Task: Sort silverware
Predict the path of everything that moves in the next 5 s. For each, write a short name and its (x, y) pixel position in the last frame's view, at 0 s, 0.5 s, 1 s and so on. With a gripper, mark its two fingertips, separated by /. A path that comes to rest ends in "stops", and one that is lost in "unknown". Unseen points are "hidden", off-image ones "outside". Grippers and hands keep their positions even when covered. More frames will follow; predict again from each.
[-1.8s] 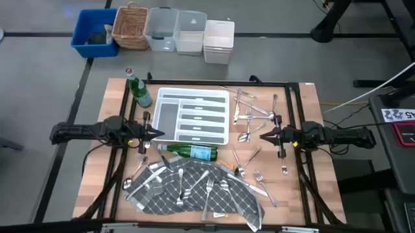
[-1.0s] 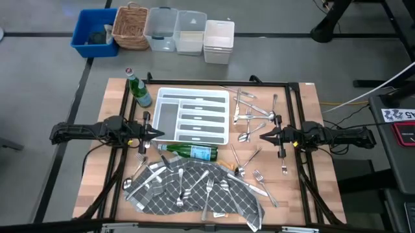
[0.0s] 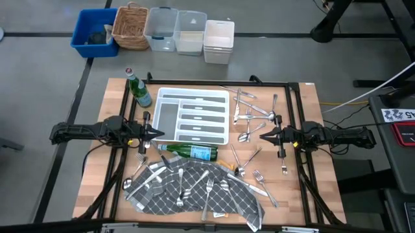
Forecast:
robot's right gripper: (259, 137)/(259, 136) (263, 137)/(263, 136) (269, 112)/(269, 111) (273, 105)/(274, 103) (279, 95)/(281, 93) (276, 85)/(280, 85) (268, 96)/(272, 96) (272, 101)/(277, 102) (272, 107)/(277, 108) (273, 109)/(277, 110) (273, 111)/(274, 111)

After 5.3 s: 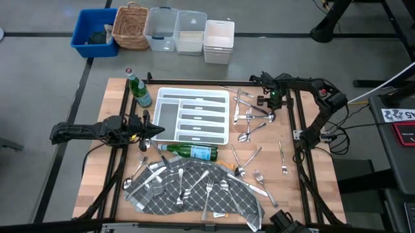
metal spoon: (273, 109) (272, 112) (272, 114) (265, 106) (258, 99) (239, 90) (217, 91) (209, 100) (209, 105) stops
robot's left gripper: (165, 130)/(165, 130) (165, 130)/(165, 130) (165, 130)/(165, 130) (165, 130)/(165, 130) (165, 130)/(165, 130) (165, 130)/(165, 130) (165, 130)/(165, 130) (165, 130)/(165, 130) (164, 125)/(164, 125) (158, 122)/(158, 122) (143, 130)/(143, 130)
robot's right gripper: (273, 112)/(273, 112) (271, 113)/(271, 113) (271, 114)/(271, 114) (270, 111)/(270, 111) (262, 102)/(262, 102) (236, 92)/(236, 92) (217, 92)/(217, 92) (211, 102)/(211, 102) (211, 105)/(211, 105) (211, 105)/(212, 102) (205, 101)/(206, 98)

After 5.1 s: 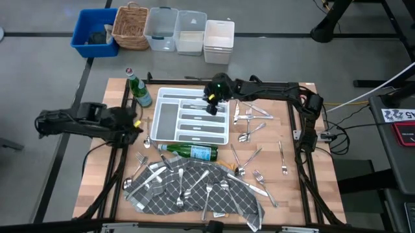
robot's right gripper: (202, 99)/(203, 96) (197, 97)/(198, 94) (203, 101)/(203, 97) (211, 99)/(211, 96) (220, 97)/(220, 93) (222, 96)/(222, 92) stops

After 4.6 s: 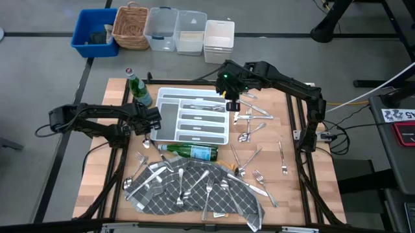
large metal spoon: (146, 135) (148, 135) (148, 133) (149, 132) (149, 131) (149, 131) (150, 130) (155, 124) (170, 112) (184, 100) (199, 103)
robot's left gripper: (146, 134)/(146, 134) (149, 134)/(149, 134) (151, 133)/(152, 133) (151, 133)/(152, 133) (151, 129)/(151, 129) (151, 131)/(151, 131) (151, 131)/(151, 131) (153, 127)/(153, 127) (165, 121)/(165, 120) (187, 96)/(187, 96) (204, 104)/(204, 104)

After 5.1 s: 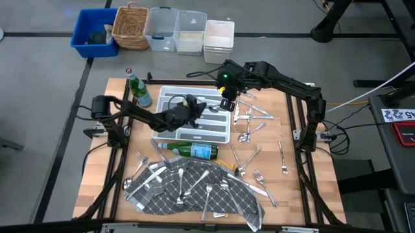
large metal spoon: (202, 105) (203, 110) (203, 109) (204, 107) (208, 106) (215, 106) (219, 107) stops
robot's left gripper: (207, 105)/(207, 104) (210, 112)/(210, 112) (205, 106)/(205, 106) (204, 105)/(204, 105) (204, 105)/(203, 102) (210, 100)/(209, 97) (221, 110)/(222, 108) (211, 116)/(211, 116) (178, 116)/(179, 117) (165, 112)/(165, 112) (164, 111)/(164, 112)
robot's right gripper: (223, 94)/(224, 91) (223, 94)/(224, 91) (223, 94)/(224, 91) (222, 96)/(223, 93) (222, 99)/(223, 95) (222, 99)/(223, 95) (224, 107)/(226, 104) (226, 106)/(228, 103) (211, 98)/(214, 96) (218, 92)/(221, 91) (217, 95)/(219, 94)

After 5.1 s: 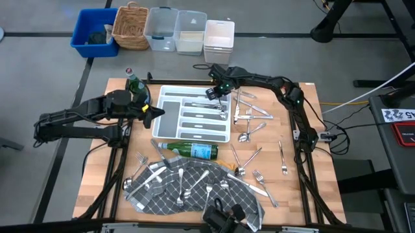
large metal spoon: (220, 107) (220, 107) (221, 107) (219, 106) (215, 105) (213, 104) (212, 105) (211, 106) (211, 106) (211, 106) hidden
robot's left gripper: (164, 111)/(164, 112) (164, 111)/(164, 112) (164, 111)/(164, 112) (164, 111)/(164, 112) (164, 111)/(164, 112) (164, 112)/(164, 112) (165, 117)/(165, 118) (163, 134)/(163, 135) (163, 155)/(163, 157) (162, 161)/(162, 162) (163, 160)/(162, 161)
robot's right gripper: (217, 94)/(220, 93) (217, 96)/(220, 95) (216, 98)/(216, 98) (213, 96)/(213, 96) (199, 97)/(199, 96) (198, 97)/(198, 96) (198, 98)/(199, 96) (196, 100)/(197, 97) (189, 114)/(190, 111) (186, 132)/(186, 129) (188, 136)/(187, 132)

